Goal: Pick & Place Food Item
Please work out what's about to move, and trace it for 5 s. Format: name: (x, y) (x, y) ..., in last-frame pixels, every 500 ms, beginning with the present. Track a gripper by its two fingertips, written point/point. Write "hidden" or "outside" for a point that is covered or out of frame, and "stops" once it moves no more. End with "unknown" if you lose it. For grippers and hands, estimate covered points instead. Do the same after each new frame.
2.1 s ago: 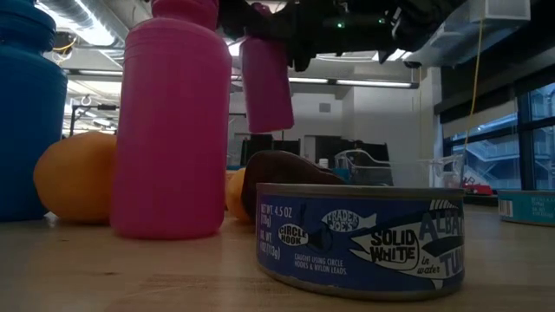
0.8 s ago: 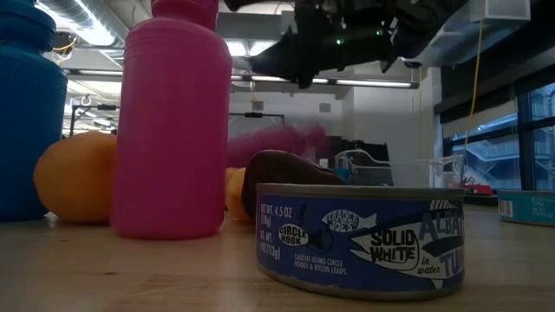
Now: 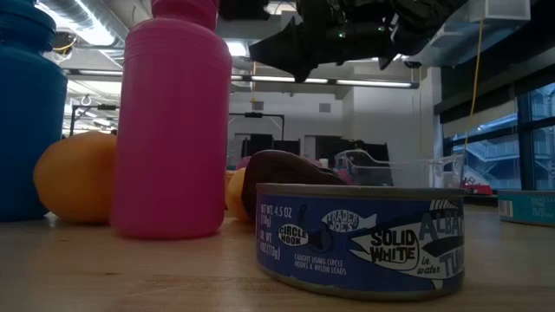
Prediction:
pink water bottle with strap: (286, 175) (281, 178) (281, 178) (281, 178) (281, 178) (280, 176) (279, 172) (277, 173) (274, 176) (265, 150) (277, 103)
robot's left gripper: (268, 20)/(267, 10) (241, 60)/(236, 51) (211, 65)/(206, 55) (204, 67)/(198, 56) (204, 68)/(199, 57) (204, 69)/(199, 57) (204, 69)/(199, 57) (204, 69)/(199, 57) (203, 69)/(199, 57) (201, 73)/(196, 61) (199, 76)/(195, 64)
robot's right gripper: (250, 49)/(251, 56) (288, 79)/(291, 78) (312, 97)/(311, 104) (323, 131)/(323, 137) (319, 142)/(319, 149) (325, 178)/(325, 182) (317, 189)/(319, 191) (320, 209)/(322, 208) (316, 202)/(318, 203) (308, 171)/(309, 171) (322, 113)/(321, 108)

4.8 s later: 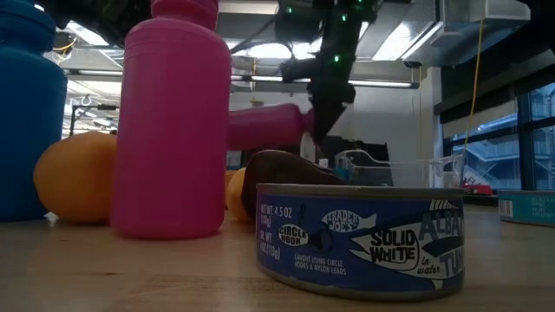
pink water bottle with strap: (263, 127) (297, 66) (306, 67) (292, 74) (290, 104) (303, 113) (313, 119) (313, 135) (308, 137) (311, 130) (306, 109)
robot's left gripper: (199, 75)/(195, 64) (199, 76)/(194, 65) (199, 76)/(194, 65) (199, 80)/(195, 69) (203, 87)/(201, 78) (207, 95)/(206, 87) (210, 99)/(211, 89) (234, 124)/(235, 115) (247, 118)/(249, 110) (239, 127)/(241, 120) (234, 132)/(235, 126)
robot's right gripper: (316, 141)/(316, 137) (341, 75)/(339, 67) (348, 76)/(347, 70) (331, 83)/(332, 84) (330, 114)/(332, 114) (352, 126)/(349, 126) (370, 120)/(362, 123) (373, 134)/(364, 135) (366, 135)/(356, 136) (377, 129)/(365, 127) (370, 121)/(359, 121)

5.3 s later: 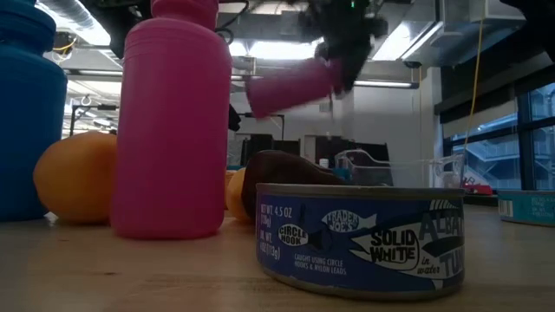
pink water bottle with strap: (294, 88) (326, 82) (368, 122) (389, 142) (383, 145) (372, 146) (360, 144) (343, 132) (320, 128) (313, 125) (313, 124)
robot's left gripper: (237, 129)/(238, 123) (237, 129)/(238, 123) (237, 129)/(238, 123) (240, 126)/(241, 120) (240, 125)/(242, 119) (240, 126)/(242, 119) (265, 111)/(265, 98) (287, 121)/(288, 108) stops
robot's right gripper: (347, 90)/(339, 91) (381, 81)/(375, 82) (429, 121)/(418, 121) (450, 127)/(437, 131) (449, 133)/(436, 138) (410, 141)/(399, 145) (425, 140)/(413, 142) (399, 125)/(388, 128) (377, 129)/(365, 131) (369, 121)/(357, 123) (369, 121)/(358, 123)

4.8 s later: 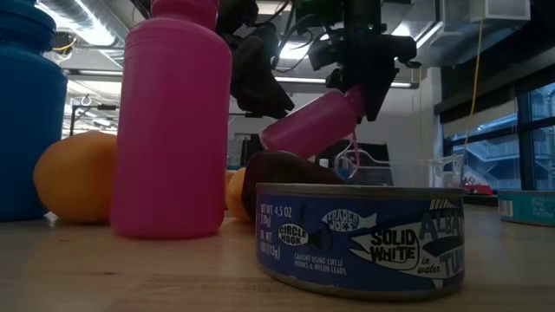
pink water bottle with strap: (313, 124) (313, 124) (310, 124) (306, 123) (302, 123) (295, 122) (288, 120) (287, 120) (287, 120) (284, 122) (280, 125)
robot's left gripper: (286, 119)/(290, 110) (285, 121)/(288, 112) (290, 116)/(285, 111) (291, 115)/(290, 105) (294, 117)/(301, 100) (291, 125)/(301, 107) (292, 141)/(302, 123) (293, 138)/(303, 125) (296, 134)/(303, 126) (295, 135)/(303, 126) (292, 137)/(299, 130)
robot's right gripper: (369, 121)/(358, 123) (369, 121)/(358, 124) (367, 121)/(355, 124) (363, 121)/(352, 123) (356, 121)/(345, 123) (351, 121)/(339, 121) (342, 119)/(330, 118) (341, 119)/(330, 118) (337, 119)/(326, 117) stops

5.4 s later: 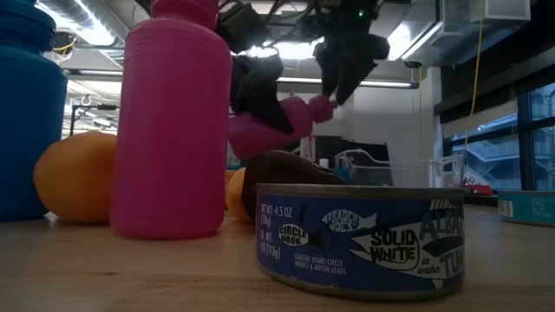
pink water bottle with strap: (277, 127) (252, 92) (227, 57) (217, 36) (228, 36) (252, 38) (263, 38) stops
robot's left gripper: (280, 139)/(287, 133) (258, 88)/(265, 82) (238, 68)/(244, 58) (230, 53)/(231, 38) (243, 50)/(239, 32) (270, 48)/(264, 28) (288, 50)/(281, 29) (289, 49)/(282, 27) (289, 49)/(282, 28) (289, 50)/(283, 28) (289, 58)/(281, 29)
robot's right gripper: (338, 104)/(325, 100) (320, 71)/(320, 76) (290, 57)/(296, 67) (283, 17)/(282, 39) outside/(271, 23) outside/(271, 13) outside/(271, 6) outside outside stops

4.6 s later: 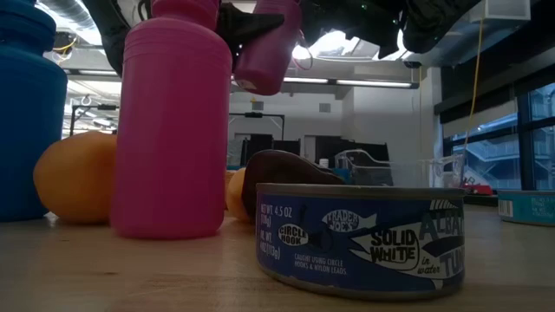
pink water bottle with strap: (268, 38) (267, 39) (266, 35) (265, 30) (265, 29) (265, 35) (266, 44) (269, 60) (276, 77) (292, 94) (296, 127)
robot's left gripper: (289, 51)/(282, 29) (289, 59)/(281, 28) (284, 48)/(274, 17) (281, 39)/(269, 6) (282, 41)/(271, 9) (282, 46)/(275, 18) (283, 42)/(274, 11) (268, 35)/(257, 4) (263, 55)/(255, 30) (260, 69)/(256, 43) (263, 64)/(257, 36)
robot's right gripper: outside outside outside outside outside outside/(275, 2) outside/(274, 5) (279, 3)/(274, 20) (276, 30)/(274, 44) (282, 49)/(286, 57) (286, 89)/(292, 95)

